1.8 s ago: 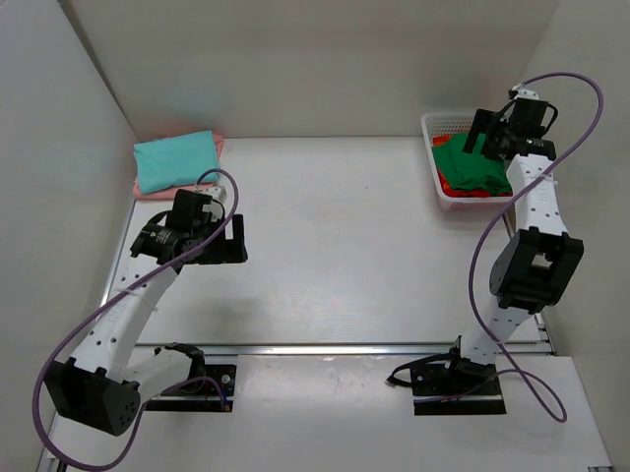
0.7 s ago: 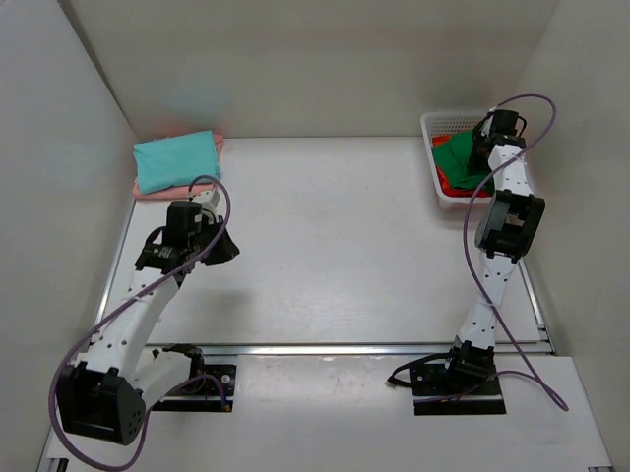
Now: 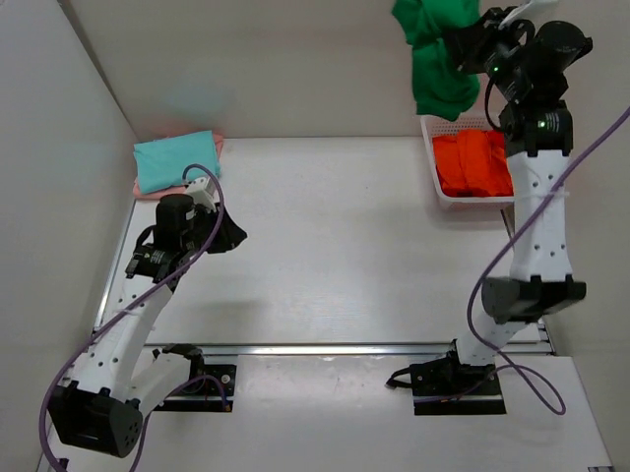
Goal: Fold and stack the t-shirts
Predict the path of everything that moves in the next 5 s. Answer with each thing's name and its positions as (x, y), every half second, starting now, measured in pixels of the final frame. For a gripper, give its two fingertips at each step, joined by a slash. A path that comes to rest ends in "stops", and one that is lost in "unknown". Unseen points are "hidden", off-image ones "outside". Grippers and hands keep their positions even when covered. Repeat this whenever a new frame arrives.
green t-shirt: (442, 51) (369, 201) (338, 265) (338, 266) (328, 264) (329, 208) (326, 182) (297, 233) (287, 251) stops
robot's left gripper: (240, 233)/(246, 232) (229, 201)/(239, 199) (279, 271)/(288, 266) (277, 271)/(289, 264) (291, 258)/(291, 258) (243, 152)/(243, 152) (210, 88)/(210, 88) (229, 150)/(235, 145) (223, 230)/(235, 222) (212, 247)/(228, 241) (225, 242)/(225, 242)
robot's right gripper: (449, 32)/(453, 32) (346, 182)/(363, 180) (331, 229)/(345, 225) (317, 251)/(333, 244) (323, 257)/(324, 257) (393, 163)/(395, 163) (405, 178)/(407, 178) (354, 238)/(358, 238) (320, 295)/(332, 285) (311, 317)/(326, 301) (319, 307)/(320, 306)

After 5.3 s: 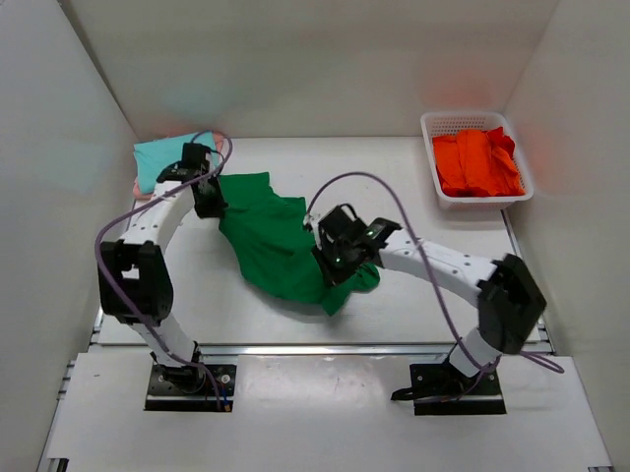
green t-shirt: (289, 244) (261, 188) (294, 154) (300, 191) (305, 234) (305, 234) (305, 234) (308, 233) (308, 226) stops
robot's left gripper: (223, 216)/(223, 216) (204, 91)/(204, 91) (148, 34)/(148, 34) (246, 106)/(246, 106) (223, 164)/(229, 156) (249, 203)/(261, 196) (243, 209)/(253, 205) (244, 208)/(244, 208) (223, 243)/(224, 242) (225, 256)/(226, 255) (228, 262)/(228, 262)
robot's right gripper: (325, 286)/(327, 284) (351, 204)/(353, 203) (488, 94)/(491, 94) (373, 103)/(375, 103) (377, 156)/(392, 157) (323, 250)/(336, 244) (339, 289)/(350, 285) (358, 280)/(365, 278) (385, 226)/(393, 225) (359, 280)/(370, 278) (343, 301)/(356, 299)

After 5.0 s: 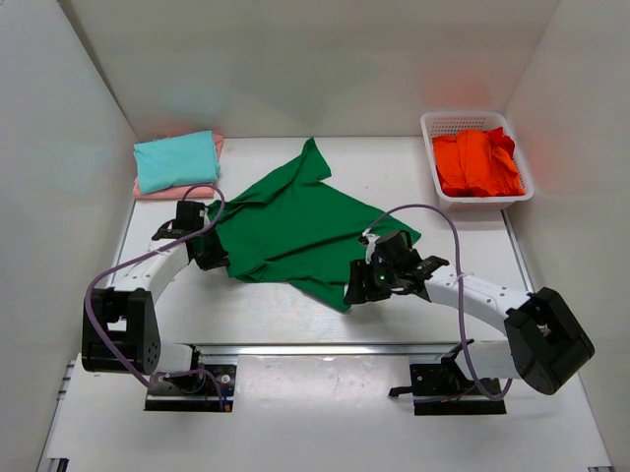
green t-shirt: (305, 227) (305, 227) (305, 227) (322, 205) (291, 132) (291, 157) (303, 162) (301, 118) (323, 174) (326, 232) (325, 242)
robot's left gripper: (228, 262)/(228, 262) (226, 263)/(230, 261) (230, 263)/(230, 263) (221, 142)/(221, 142) (169, 52)/(169, 52) (168, 19)/(168, 19) (193, 48)/(193, 48) (193, 40)/(193, 40) (251, 181)/(251, 181) (256, 279)/(256, 279) (249, 280)/(249, 280)
robot's right gripper: (344, 301)/(357, 299) (340, 311)/(342, 311) (340, 309)/(342, 309) (379, 175)/(381, 175) (434, 118)/(437, 117) (444, 93)/(447, 93) (414, 90)/(416, 90) (445, 70)/(448, 69) (431, 203)/(433, 203) (432, 275)/(435, 275) (433, 280)/(435, 280)

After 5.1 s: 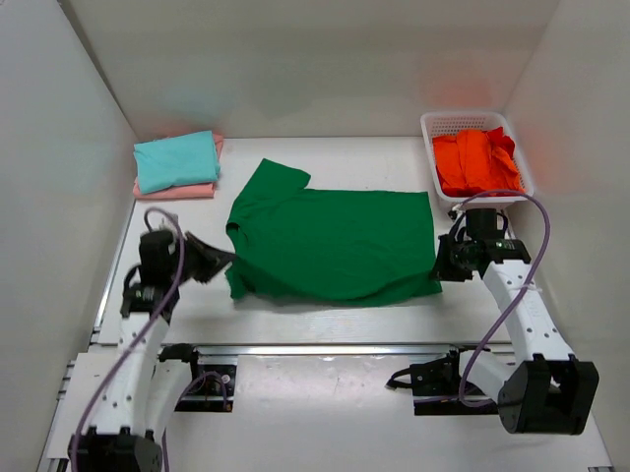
green t-shirt: (325, 242) (317, 184) (314, 125) (300, 174) (300, 254) (296, 177) (299, 125) (311, 187) (320, 224) (319, 129) (313, 155)
robot's left gripper: (234, 254)/(234, 254) (212, 131)/(212, 131) (193, 49)/(193, 49) (163, 104)/(163, 104) (199, 113)/(199, 113) (214, 106)/(214, 106) (204, 84)/(204, 84) (205, 149)/(205, 149) (210, 112)/(210, 112) (193, 64)/(193, 64) (196, 134)/(196, 134)
robot's right gripper: (432, 276)/(434, 276) (414, 124)/(416, 124) (441, 96)/(443, 96) (457, 126)/(460, 125) (418, 137)/(420, 136) (388, 113)/(391, 112) (428, 99)/(430, 98) (430, 165)/(432, 164) (422, 122)/(424, 121) (445, 74)/(448, 73) (435, 153)/(437, 152)

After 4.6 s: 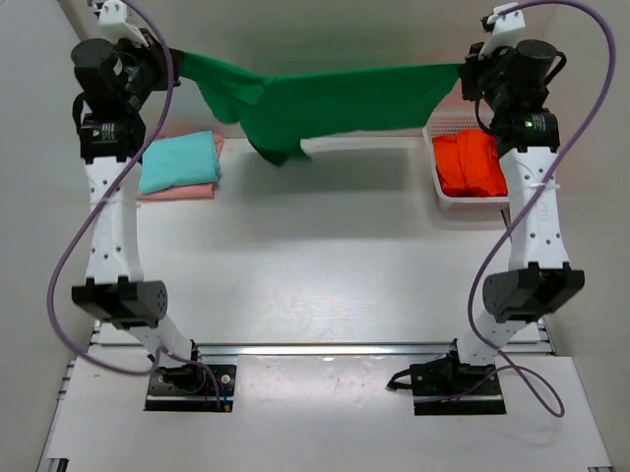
green t-shirt: (310, 103) (313, 167) (316, 214) (318, 227) stops
robot's left gripper: (182, 52)/(182, 52) (206, 171)/(206, 171) (224, 247)/(224, 247) (227, 253)/(227, 253) (224, 253)/(224, 253) (224, 255)/(224, 255) (223, 252)/(223, 252) (226, 243)/(226, 243) (227, 236)/(227, 236) (229, 228)/(229, 228) (223, 213)/(237, 211)
robot's right gripper: (458, 69)/(461, 68) (432, 176)/(434, 176) (432, 235)/(434, 235) (423, 278)/(425, 278) (435, 285)/(437, 286) (437, 297)/(439, 298) (433, 304)/(435, 304) (434, 291)/(436, 292) (433, 282)/(435, 283) (430, 271)/(432, 272) (432, 260)/(439, 261)

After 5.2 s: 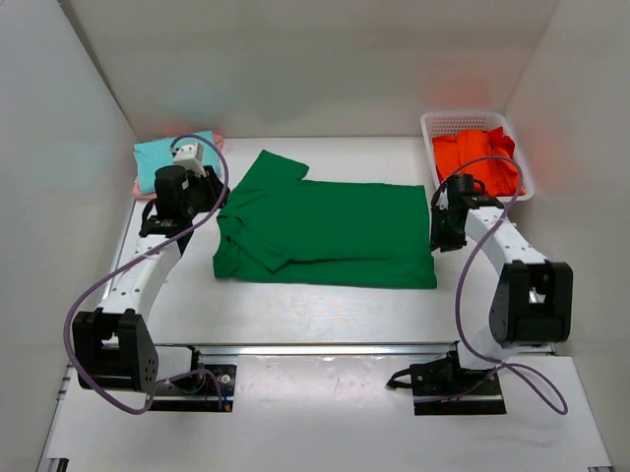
green t-shirt: (319, 229) (319, 229) (319, 229) (319, 229) (320, 229) (321, 229) (319, 232) (315, 245) (308, 253) stops
robot's left gripper: (220, 190)/(229, 189) (214, 263)/(229, 261) (213, 272)/(229, 269) (217, 260)/(217, 260) (205, 258)/(223, 257) (245, 254)/(251, 253) (239, 276)/(242, 276) (238, 298)/(239, 298) (217, 288)/(218, 288) (225, 258)/(225, 258) (213, 286)/(231, 283)
robot's right gripper: (433, 249)/(442, 249) (411, 261)/(415, 261) (399, 267)/(402, 268) (399, 272)/(401, 273) (408, 276)/(409, 276) (409, 274)/(411, 275) (411, 277)/(413, 277) (406, 285)/(408, 285) (413, 304)/(415, 304) (404, 250)/(407, 250) (399, 285)/(401, 285)

